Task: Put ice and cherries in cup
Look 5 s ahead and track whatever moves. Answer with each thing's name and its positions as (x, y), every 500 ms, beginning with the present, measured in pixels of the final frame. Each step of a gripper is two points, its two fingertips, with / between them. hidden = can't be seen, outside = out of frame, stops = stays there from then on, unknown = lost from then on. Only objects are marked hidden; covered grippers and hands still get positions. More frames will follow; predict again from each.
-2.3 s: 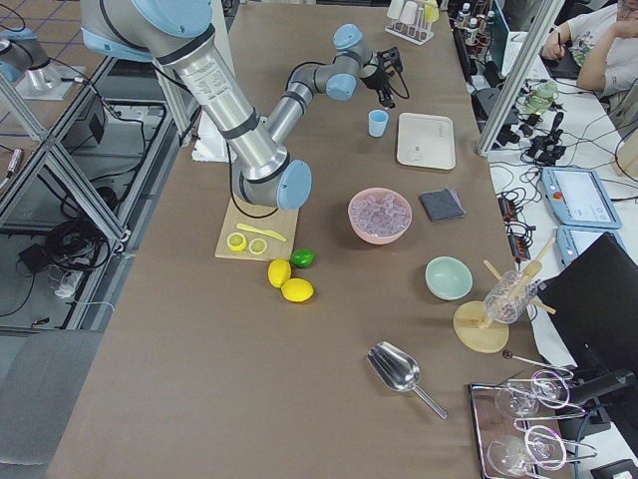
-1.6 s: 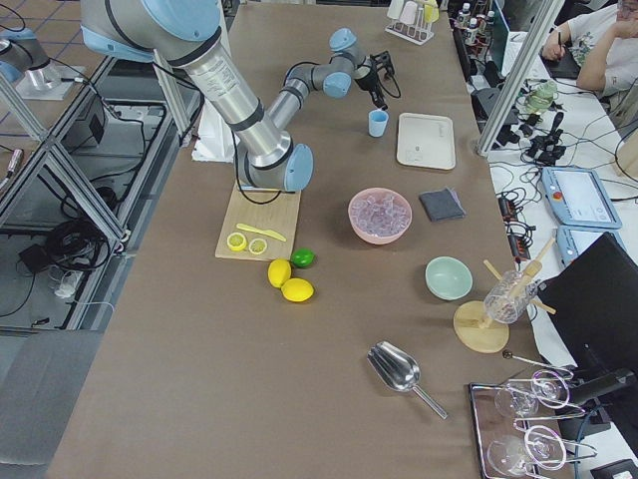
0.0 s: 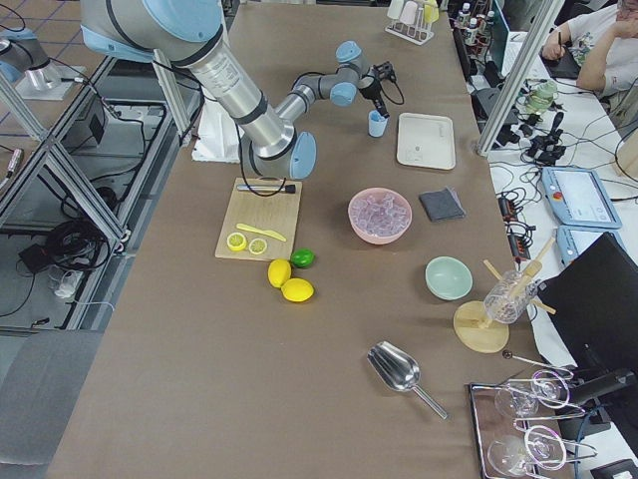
right gripper: (384, 118)/(388, 116) (392, 126)/(396, 124) (400, 134)/(404, 132) (405, 152)/(409, 150) (407, 169)/(412, 167) (406, 174)/(411, 173) (405, 180)/(410, 179) (404, 180)/(410, 179) (402, 182)/(408, 180) stops
left gripper: outside outside (387, 31)/(391, 30) (385, 51)/(390, 50) (384, 71)/(389, 70) (384, 76)/(389, 75) (384, 81)/(389, 80) (384, 81)/(389, 80) (391, 78)/(396, 77) (403, 73)/(407, 72) (394, 88)/(398, 87)

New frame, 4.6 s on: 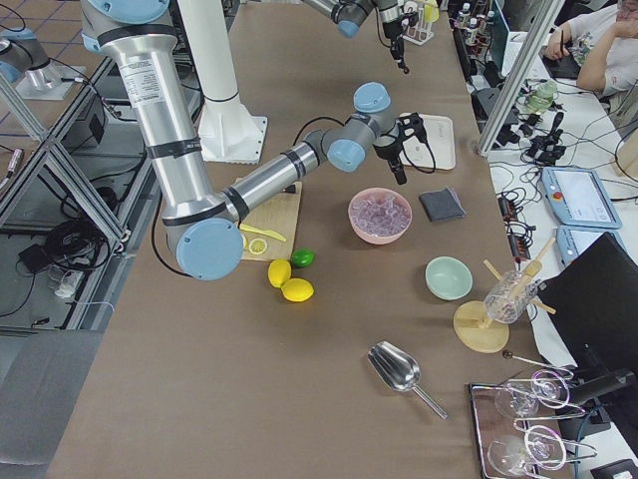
right gripper: (400, 185)/(405, 183) (399, 185)/(405, 183) (398, 185)/(404, 184) (397, 187)/(403, 185) (396, 188)/(402, 186) (397, 197)/(403, 196) (393, 222)/(399, 221) (386, 256)/(392, 255) (379, 290)/(385, 289) (387, 295)/(394, 295) (401, 291)/(408, 291)
left gripper: (405, 73)/(409, 72) (392, 90)/(397, 88) (373, 96)/(382, 93) (372, 97)/(383, 93) (377, 97)/(390, 93) (393, 76)/(403, 68) outside outside outside outside outside

